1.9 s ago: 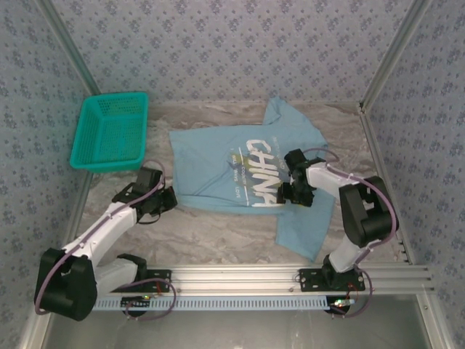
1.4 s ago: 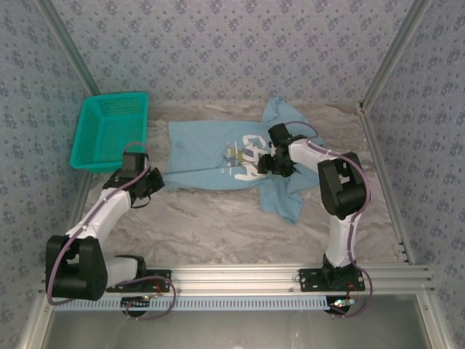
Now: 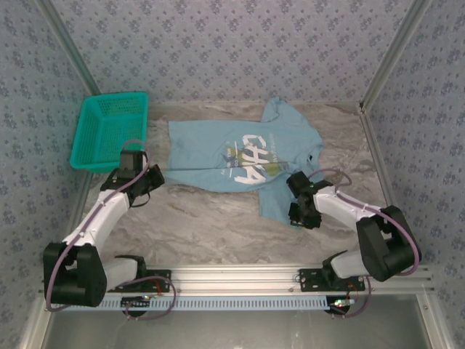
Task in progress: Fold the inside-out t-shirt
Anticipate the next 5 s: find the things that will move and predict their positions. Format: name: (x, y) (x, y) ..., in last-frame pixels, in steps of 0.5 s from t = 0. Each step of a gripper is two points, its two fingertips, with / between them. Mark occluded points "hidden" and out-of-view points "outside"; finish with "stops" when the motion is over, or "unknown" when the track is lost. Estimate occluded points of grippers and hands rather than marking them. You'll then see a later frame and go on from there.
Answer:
light blue t-shirt: (254, 159) (246, 155) (248, 163) (252, 172) (256, 178) (256, 189) (255, 187) (252, 176) (249, 166) stops
robot's left gripper: (160, 177)/(160, 177) (157, 174)/(157, 174) (119, 132)/(119, 132) (87, 112)/(87, 112) (152, 104)/(153, 104) (163, 113)/(174, 107) (182, 158)/(193, 152) (178, 153)/(189, 148) (175, 140)/(185, 134) (165, 158)/(178, 150) (168, 184)/(183, 177)
robot's right gripper: (296, 224)/(302, 226) (300, 200)/(300, 200) (376, 121)/(377, 121) outside (328, 53)/(329, 53) (285, 116)/(299, 116) (285, 156)/(298, 159) (283, 150)/(295, 153) (280, 133)/(292, 135) (286, 172)/(302, 173) (288, 235)/(301, 236)

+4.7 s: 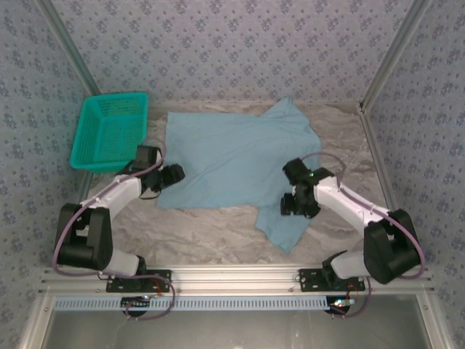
robot's left gripper: (167, 181)/(181, 174) (167, 184)/(182, 178) (164, 186)/(180, 181) (164, 185)/(179, 179) (165, 182)/(180, 177) (162, 183)/(178, 178) (147, 205)/(162, 197) (156, 205)/(164, 201) (155, 209)/(164, 205) (156, 209)/(159, 208) (159, 208)/(159, 208)
robot's right gripper: (287, 212)/(302, 212) (288, 237)/(300, 238) (292, 219)/(301, 219) (290, 242)/(300, 243) (284, 248)/(293, 250) (292, 249)/(292, 249) (285, 218)/(285, 218) (286, 218)/(286, 218) (286, 215)/(287, 215) (287, 215)/(287, 215) (309, 215)/(309, 215)

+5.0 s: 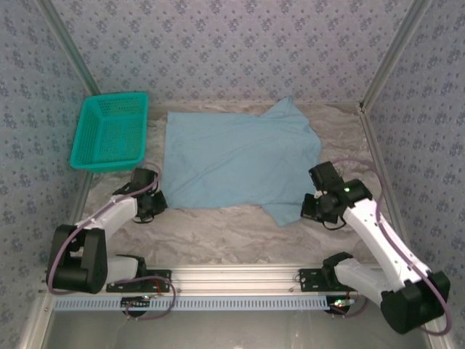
light blue t-shirt: (246, 161) (246, 161) (248, 149) (248, 147) stops
robot's left gripper: (159, 208)/(159, 208) (158, 204)/(158, 204) (160, 167)/(160, 167) (164, 154)/(164, 154) (162, 152)/(162, 152) (163, 151)/(163, 151) (163, 149)/(163, 149) (163, 149)/(163, 149) (163, 151)/(164, 151) (158, 147)/(169, 141) (177, 168)/(187, 163)
robot's right gripper: (309, 215)/(309, 215) (316, 203)/(316, 203) (308, 140)/(308, 140) (297, 129)/(298, 129) (296, 117)/(296, 117) (294, 123)/(294, 123) (297, 121)/(298, 121) (298, 120)/(298, 120) (294, 119)/(295, 119) (294, 131)/(301, 133) (298, 157)/(303, 159)

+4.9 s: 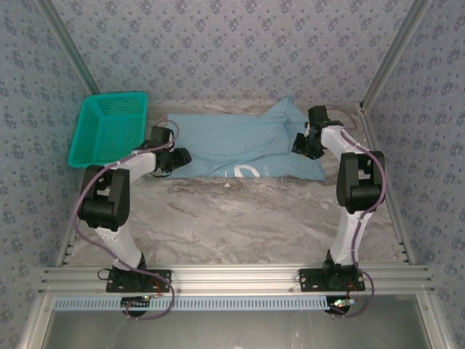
light blue t-shirt: (247, 144) (251, 149) (258, 161) stops
robot's left gripper: (177, 164)/(187, 159) (174, 178)/(184, 174) (180, 196)/(191, 192) (171, 186)/(186, 181) (171, 185)/(186, 181) (171, 185)/(185, 182) (169, 188)/(184, 184) (171, 186)/(185, 183) (173, 185)/(187, 181) (173, 184)/(187, 181) (177, 183)/(191, 179)
robot's right gripper: (296, 151)/(301, 153) (310, 169)/(315, 171) (319, 179)/(325, 181) (294, 168)/(304, 171) (292, 166)/(298, 169) (295, 159)/(295, 159) (275, 134)/(277, 135) (277, 138)/(282, 140) (289, 144)/(295, 146) (282, 132)/(284, 133) (289, 146)/(296, 150)

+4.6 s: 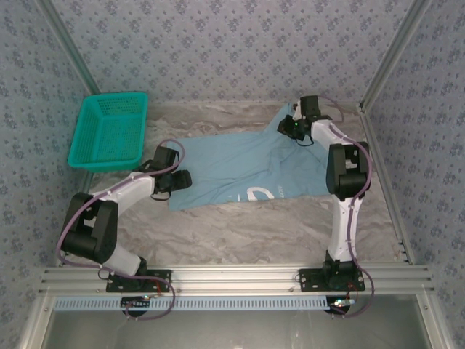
light blue t-shirt: (256, 163) (256, 163) (256, 163) (256, 163) (256, 165) (256, 174) (255, 182) stops
robot's left gripper: (173, 184)/(187, 181) (178, 183)/(191, 179) (177, 183)/(191, 179) (176, 182)/(189, 178) (183, 182)/(196, 178) (179, 192)/(192, 187) (180, 167)/(194, 162) (180, 167)/(193, 163) (177, 166)/(190, 162) (167, 150)/(181, 147) (166, 152)/(177, 150)
robot's right gripper: (280, 129)/(283, 131) (288, 148)/(296, 152) (282, 141)/(288, 144) (279, 137)/(285, 140) (313, 170)/(319, 172) (314, 182)/(323, 185) (295, 126)/(305, 131) (295, 117)/(301, 121) (297, 119)/(297, 119) (299, 111)/(299, 111) (297, 114)/(297, 114)

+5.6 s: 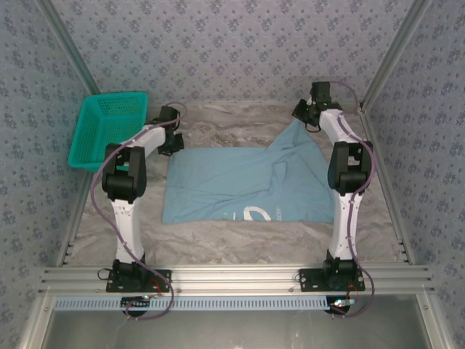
light blue t-shirt: (255, 182) (255, 180) (251, 191) (253, 194) stops
robot's left gripper: (173, 149)/(174, 149) (171, 141)/(171, 141) (168, 156)/(168, 156) (168, 177)/(168, 177) (166, 189)/(173, 187) (171, 178)/(187, 175) (190, 181)/(205, 181) (195, 180)/(211, 180) (193, 179)/(208, 180) stops
robot's right gripper: (298, 113)/(298, 114) (305, 115)/(305, 115) (319, 156)/(319, 157) (316, 179)/(316, 179) (317, 184)/(323, 189) (287, 192)/(300, 195) (303, 194)/(306, 195) (297, 187)/(307, 185) (289, 201)/(297, 197) (295, 201)/(297, 200) (290, 201)/(291, 201)

